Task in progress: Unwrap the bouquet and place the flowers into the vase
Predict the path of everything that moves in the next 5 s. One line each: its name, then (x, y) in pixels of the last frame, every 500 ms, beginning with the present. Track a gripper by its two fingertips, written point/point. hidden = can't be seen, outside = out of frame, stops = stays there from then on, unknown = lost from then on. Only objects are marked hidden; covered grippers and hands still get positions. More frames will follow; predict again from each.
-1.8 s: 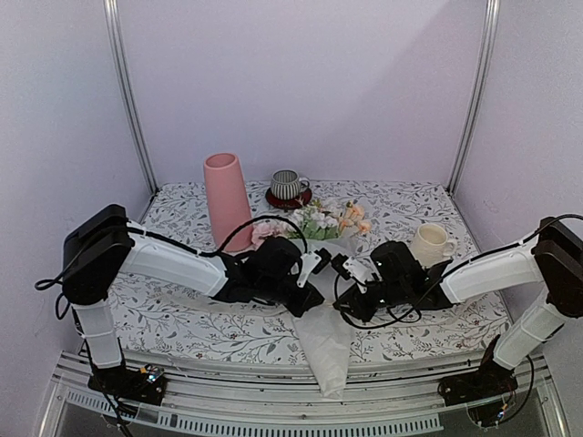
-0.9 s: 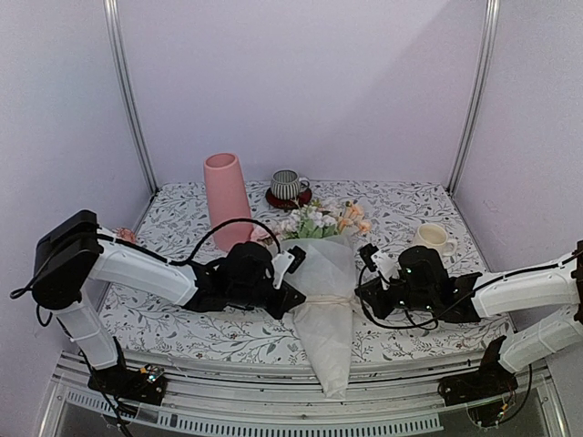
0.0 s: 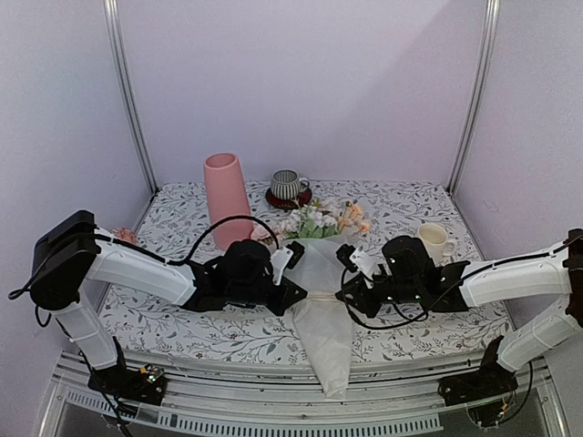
cream printed ribbon: (326, 298) (326, 297) (326, 295) (326, 295) (326, 295) (329, 294) (337, 295) stops
robot's right gripper: (336, 296)/(341, 290) (334, 303)/(338, 297) (329, 303)/(333, 297) (322, 298)/(326, 292) (317, 298)/(323, 289) (327, 292)/(328, 291) (374, 268)/(375, 268) (367, 274)/(379, 267) (332, 281)/(341, 269) (314, 296)/(322, 283) (317, 298)/(323, 290)

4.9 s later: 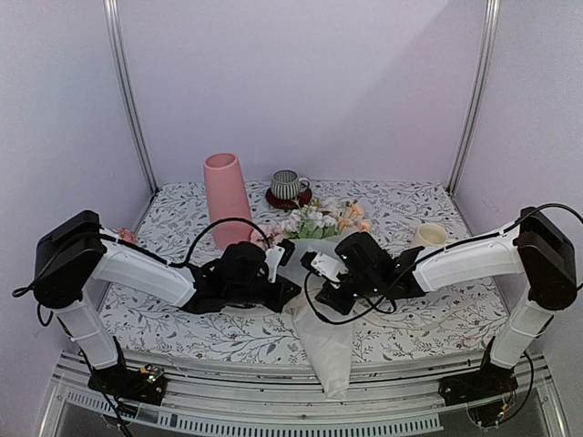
robot's right gripper: (317, 299)/(323, 289) (324, 286)/(325, 285) (356, 259)/(357, 258) (397, 241)/(399, 240) (337, 279)/(348, 267) (315, 301)/(325, 283) (319, 297)/(331, 278) (309, 288)/(320, 272) (301, 285)/(312, 268) (303, 279)/(310, 269) (326, 257)/(335, 251)

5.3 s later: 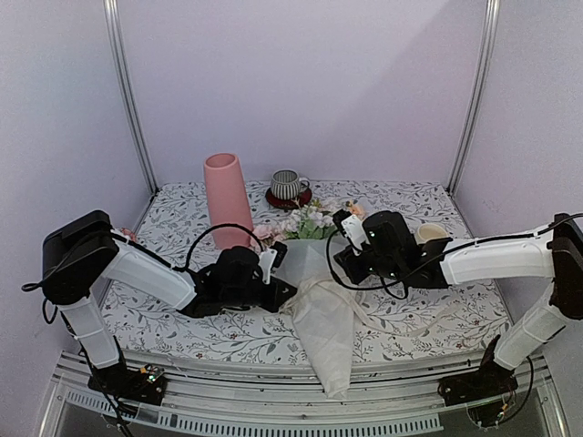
robot's right gripper: (336, 257)/(346, 250) (344, 268)/(356, 258) (345, 284)/(355, 269) (335, 280)/(345, 266) (317, 270)/(324, 258) (322, 254)/(323, 252) (333, 262)/(339, 254) (325, 258)/(342, 236) (309, 281)/(320, 262) (310, 293)/(320, 270) (308, 300)/(317, 273)

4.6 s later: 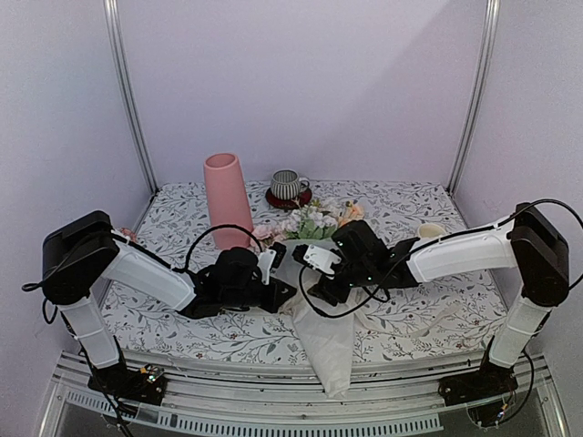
robot's right gripper: (309, 293)/(320, 269) (307, 299)/(317, 272) (303, 289)/(310, 268) (304, 281)/(305, 279) (330, 251)/(331, 250) (393, 233)/(400, 231) (379, 248)/(397, 240) (350, 282)/(363, 269) (332, 298)/(344, 281) (332, 310)/(344, 289) (332, 317)/(347, 286)

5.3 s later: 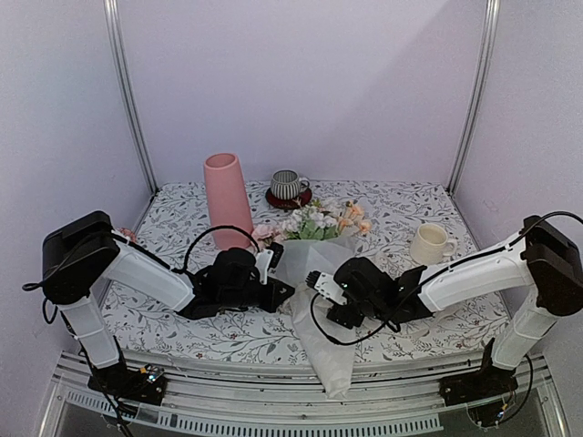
cream printed ribbon: (352, 300) (352, 300) (355, 300) (363, 298) (370, 296) (375, 296) stops
robot's left gripper: (292, 290)/(292, 290) (292, 290)/(292, 290) (291, 291)/(291, 291) (291, 292)/(291, 292) (291, 292)/(291, 292) (287, 292)/(293, 294) (285, 284)/(312, 298) (274, 265)/(303, 283) (263, 260)/(292, 278) stops
robot's right gripper: (330, 310)/(344, 282) (326, 287)/(329, 280) (337, 258)/(338, 257) (419, 205)/(420, 205) (466, 209)/(467, 209) (481, 207)/(506, 227) (457, 237)/(484, 254) (441, 291)/(463, 306) (436, 310)/(456, 325) (434, 309)/(450, 322) (433, 308)/(440, 313)

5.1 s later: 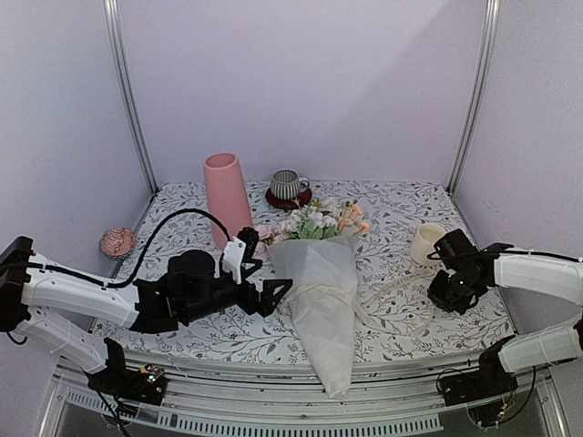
cream printed ribbon: (375, 297) (375, 297) (375, 297) (375, 297) (375, 296) (373, 292) (372, 288) (369, 289) (364, 301) (354, 304) (344, 306)
robot's left gripper: (262, 264)/(291, 283) (280, 265)/(307, 286) (280, 266)/(308, 288) (277, 265)/(305, 287) (276, 265)/(305, 287) (305, 261)/(331, 285) (358, 244)/(382, 270) (370, 247)/(384, 260) (359, 252)/(359, 252) (271, 231)/(271, 231) (212, 254)/(212, 254)
robot's right gripper: (435, 302)/(438, 304) (429, 257)/(444, 267) (430, 299)/(449, 308) (427, 306)/(440, 311) (425, 299)/(425, 299) (394, 231)/(395, 231) (364, 181)/(364, 182) (355, 181)/(355, 181) (374, 181)/(386, 189) (376, 199)/(396, 204) (359, 225)/(383, 227)

